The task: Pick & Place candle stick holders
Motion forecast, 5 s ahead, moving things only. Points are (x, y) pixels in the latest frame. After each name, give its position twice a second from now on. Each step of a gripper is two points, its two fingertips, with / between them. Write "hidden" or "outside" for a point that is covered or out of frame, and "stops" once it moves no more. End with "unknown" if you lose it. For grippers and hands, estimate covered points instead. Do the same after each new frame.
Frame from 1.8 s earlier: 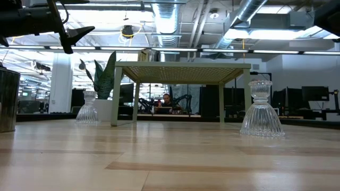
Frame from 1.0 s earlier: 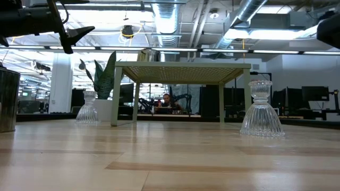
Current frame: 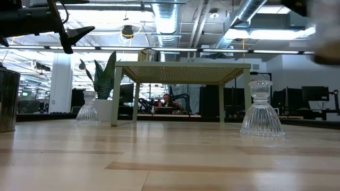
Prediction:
shiny metal cup with handle: (330, 29) (223, 5) (193, 41) (190, 52) (189, 55) (186, 56) (183, 57) stops
right gripper: outside outside (188, 42)/(193, 42) (187, 54)/(191, 53) (186, 57)/(190, 56) (183, 55)/(187, 55) (180, 46)/(185, 48) (182, 19)/(186, 26) outside outside outside

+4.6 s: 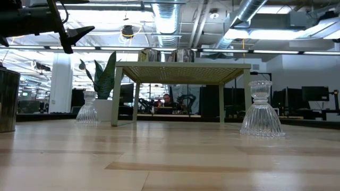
left gripper: (95, 28)/(89, 2) (92, 27)/(87, 1) (90, 25)/(85, 1) (88, 24)/(82, 0) outside outside outside (81, 33)/(73, 31) (69, 39)/(64, 38) (58, 44)/(54, 45) (58, 46)/(55, 48)

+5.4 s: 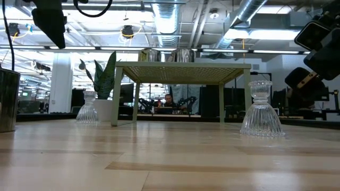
left gripper: (64, 46)/(62, 48) (59, 44)/(57, 46) (45, 43)/(43, 44) (20, 46)/(18, 48) (11, 51)/(9, 53) (1, 56)/(0, 58) (2, 62)/(0, 65) (2, 69)/(0, 72) (2, 73)/(0, 76) (3, 77)/(0, 80) (3, 80)/(0, 84)

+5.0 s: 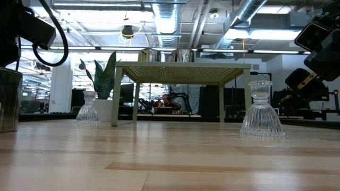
shiny metal cup with handle: (6, 100) (8, 100) (14, 94) (33, 76) (84, 40) (126, 15) (135, 33) (143, 44) (146, 47) (150, 50) (150, 50)
left gripper: (3, 80)/(0, 84) (9, 81)/(0, 85) (19, 78)/(4, 82) (40, 64)/(23, 66) (75, 34)/(86, 29) (105, 15)/(137, 4) (118, 35)/(145, 23) (128, 47)/(151, 34) (131, 46)/(153, 32) (134, 46)/(155, 31) outside

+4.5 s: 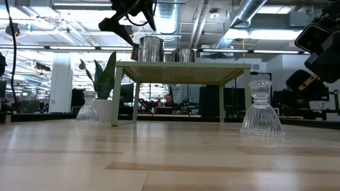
left gripper: (134, 46)/(155, 31) outside outside outside (108, 2)/(104, 0) outside outside (117, 21)/(116, 12) (119, 26)/(119, 18) (124, 34)/(124, 27) (128, 43)/(130, 37)
right gripper: outside outside outside (258, 27)/(258, 29) (255, 31)/(255, 33) outside outside (144, 27)/(158, 33) (142, 29)/(157, 34) (138, 31)/(155, 37) (137, 39)/(158, 41)

